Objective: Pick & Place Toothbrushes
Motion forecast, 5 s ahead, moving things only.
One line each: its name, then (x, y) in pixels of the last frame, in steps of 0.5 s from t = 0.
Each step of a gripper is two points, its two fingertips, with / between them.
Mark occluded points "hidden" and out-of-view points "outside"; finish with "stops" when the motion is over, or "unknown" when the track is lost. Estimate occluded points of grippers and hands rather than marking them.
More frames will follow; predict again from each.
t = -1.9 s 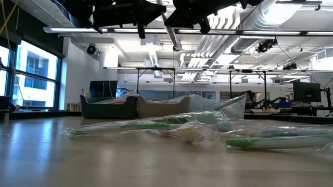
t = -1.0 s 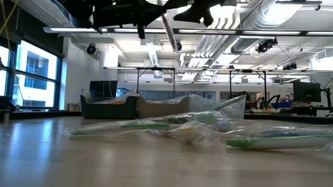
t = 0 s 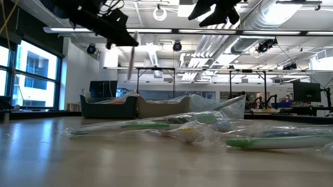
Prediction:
wrapped pink toothbrush: (132, 56) (113, 70) (110, 90) (108, 97) stops
robot's left gripper: (140, 45)/(140, 44) (123, 60)/(123, 60) (122, 83)/(122, 84) (121, 90)/(121, 91) (121, 86)/(125, 89) (143, 65)/(147, 65) (158, 54)/(162, 52) (161, 52)/(165, 49) (163, 50)/(166, 47) (154, 34)/(156, 29) (136, 23)/(137, 17)

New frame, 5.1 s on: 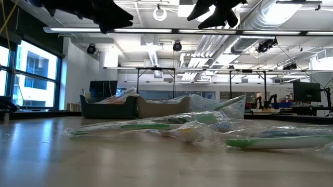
robot's left gripper: (133, 23)/(134, 18) (128, 22)/(128, 15) (127, 25)/(126, 15) (125, 25)/(124, 13) (125, 26)/(125, 14) (120, 14)/outside (132, 6)/outside outside outside stops
robot's right gripper: (188, 20)/(198, 28) (186, 16)/(197, 26) (182, 2)/(190, 19) outside/(187, 16) outside/(185, 12) outside/(188, 15) outside/(192, 20) (192, 49)/(185, 64) (200, 97)/(185, 106) (196, 129)/(185, 126) (189, 126)/(186, 125)

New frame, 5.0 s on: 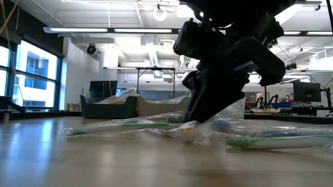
wrapped green toothbrush: (145, 125) (148, 103) (177, 47) (205, 29) (217, 50) (212, 75) (211, 87) (212, 93) (213, 100) stops
robot's right gripper: (189, 126)/(186, 125) (182, 110)/(182, 110) (189, 47)/(189, 47) (219, 25)/(220, 25) (230, 49)/(230, 49) (225, 77)/(225, 76) (222, 88)/(222, 88) (225, 92)/(225, 91) (225, 92)/(230, 89) (219, 83)/(221, 82) (207, 73)/(209, 75)

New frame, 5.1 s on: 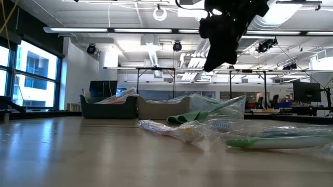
wrapped blue toothbrush: (276, 131) (276, 131) (276, 131) (276, 131) (276, 131) (276, 131) (276, 131) (277, 131) (273, 117) (248, 86) (204, 63)
robot's right gripper: (206, 70)/(207, 72) (217, 56)/(217, 59) (237, 43)/(237, 48) (318, 7)/(313, 18) (305, 47)/(300, 58) (317, 115)/(304, 116) (319, 146)/(306, 141) (312, 145)/(309, 143) (307, 129)/(306, 129) (253, 82)/(254, 83) (204, 62)/(204, 63)

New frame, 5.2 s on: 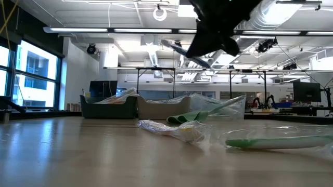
wrapped blue toothbrush: (186, 54) (173, 55) (175, 55) (167, 52) (160, 71) (164, 82) (167, 88) (169, 94) (166, 98) (164, 100) (164, 100)
robot's left gripper: outside (120, 3)/outside (129, 24)/(135, 23) (124, 28)/(131, 28) (122, 28)/(128, 29) stops
robot's right gripper: (189, 58)/(190, 59) (176, 59)/(176, 59) (178, 60)/(178, 61) (171, 59)/(171, 59) (159, 71)/(160, 72) (168, 85)/(168, 86) (170, 95)/(170, 95) (172, 96)/(175, 96) (171, 78)/(176, 79) (181, 41)/(184, 44) (194, 31)/(196, 35)

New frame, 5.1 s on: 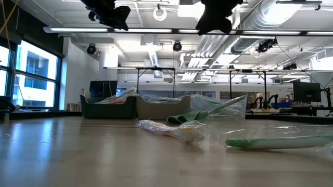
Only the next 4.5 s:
wrapped green toothbrush: (289, 141) (289, 141) (289, 141) (289, 141) (289, 141) (289, 141) (286, 140) (289, 125) (279, 65) (249, 29)
robot's left gripper: (122, 29)/(128, 30) (131, 31)/(136, 29) (127, 41)/(132, 38) (125, 44)/(130, 41) (122, 47)/(126, 45) (118, 51)/(123, 48) stops
robot's right gripper: (196, 30)/(198, 34) (213, 18)/(214, 24) outside/(243, 3) (282, 19)/(265, 37) (295, 87)/(269, 95) (302, 134)/(273, 132) (292, 151)/(273, 146) (284, 147)/(281, 146) (269, 65)/(267, 67) (219, 21)/(219, 22)

